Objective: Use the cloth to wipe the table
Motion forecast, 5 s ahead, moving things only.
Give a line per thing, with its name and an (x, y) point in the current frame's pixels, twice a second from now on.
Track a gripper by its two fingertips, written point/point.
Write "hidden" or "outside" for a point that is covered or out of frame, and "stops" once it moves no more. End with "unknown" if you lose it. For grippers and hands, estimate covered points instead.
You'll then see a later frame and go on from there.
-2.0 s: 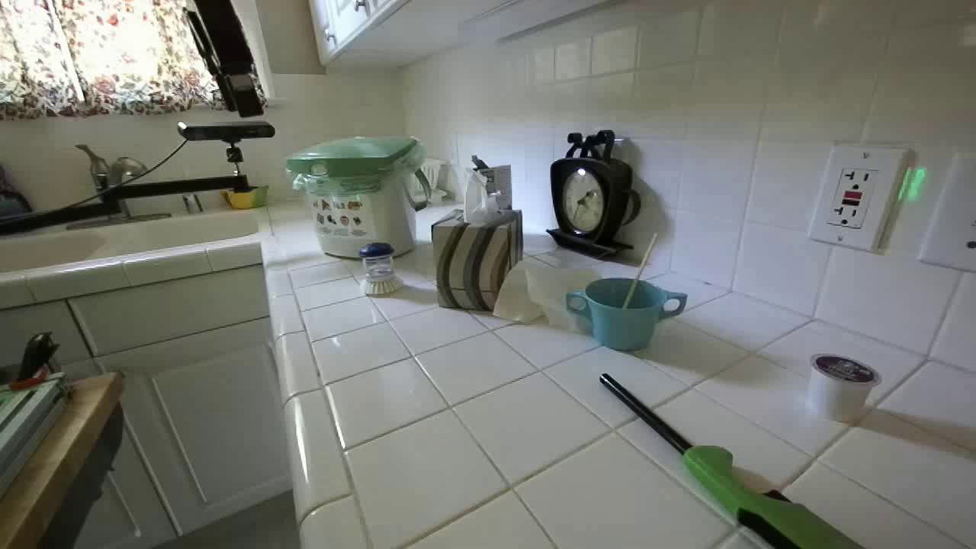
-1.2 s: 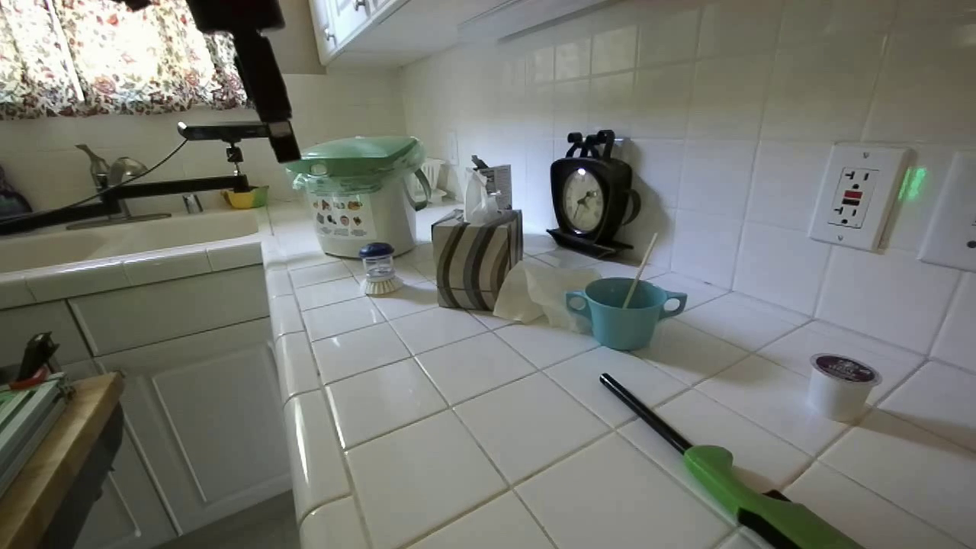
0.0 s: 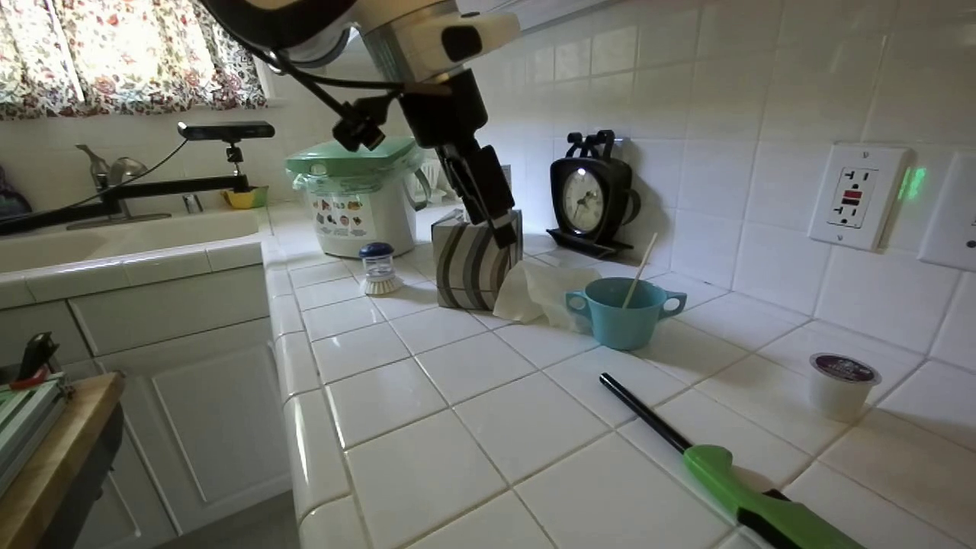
white tissue cloth: (546, 294) (546, 294) (546, 294) (546, 294) (546, 294) (546, 296) (540, 301) (525, 305) (500, 322) (447, 376) (487, 426)
gripper: (509, 245)/(482, 224) (512, 246)/(486, 226) (544, 242)/(518, 221) (572, 261)/(548, 235) (556, 286)/(536, 258) (555, 292)/(541, 273) (555, 295)/(554, 293) (540, 281)/(540, 281) (451, 302)/(451, 302) (424, 353)/(424, 353) (432, 452)/(432, 451)

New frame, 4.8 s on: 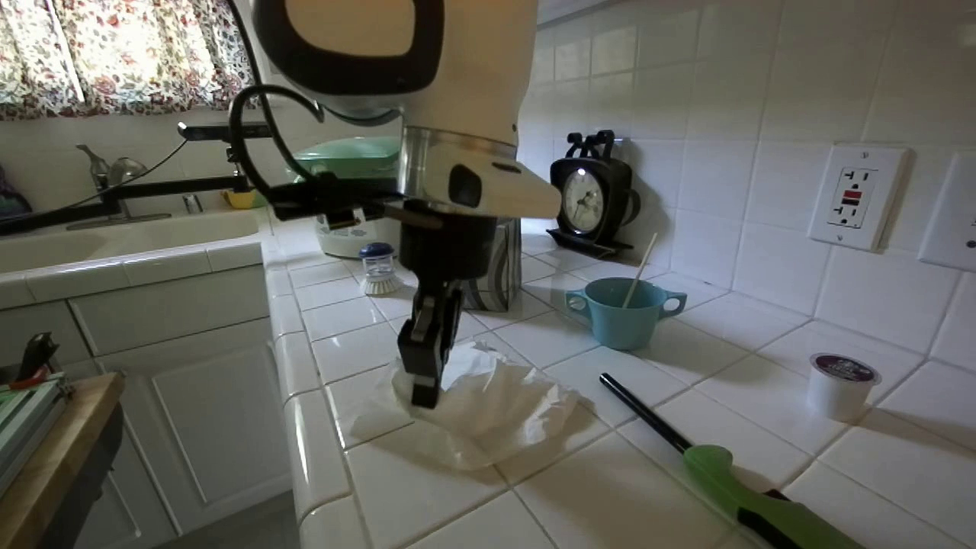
white tissue cloth: (467, 407) (517, 454) (565, 486) (594, 425) (551, 419) (549, 480) (598, 470) (606, 453) (556, 476) (548, 488) (621, 480)
gripper: (427, 407)/(427, 407) (444, 481)/(445, 481) outside (592, 469)/(592, 468) (512, 438)/(513, 437) (468, 536)/(468, 535) (563, 528)/(564, 527) (566, 448)/(566, 447) (467, 457)/(467, 456) (494, 544)/(495, 543) (590, 519)/(590, 518)

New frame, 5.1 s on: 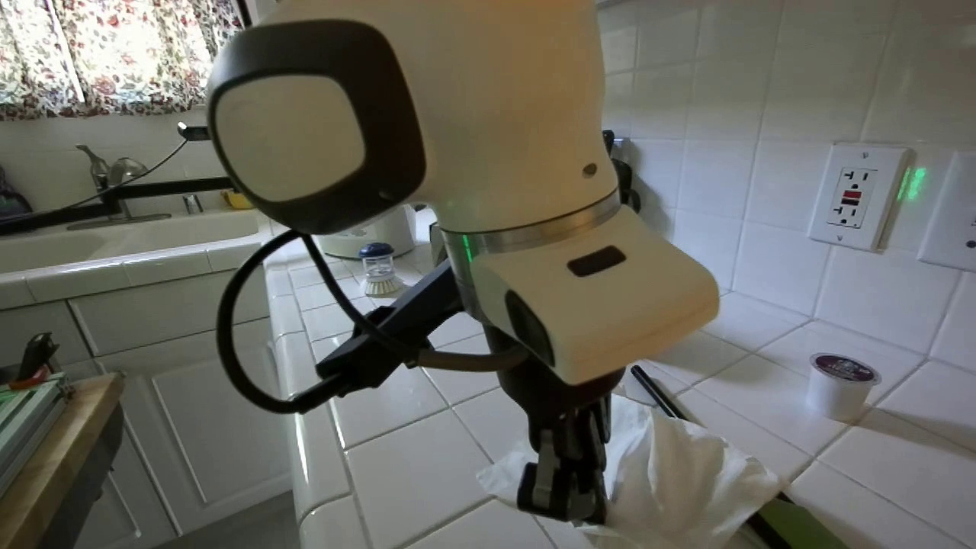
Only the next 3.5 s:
white tissue cloth: (640, 477) (729, 458) (754, 379) (760, 388) (749, 398) (739, 406) stops
gripper: (593, 521)/(594, 520) (697, 416)/(697, 414) (751, 340)/(751, 339) (756, 362)/(756, 361) (742, 386)/(741, 384) (778, 354)/(757, 313) (658, 292)/(632, 246) (512, 192)/(498, 175)

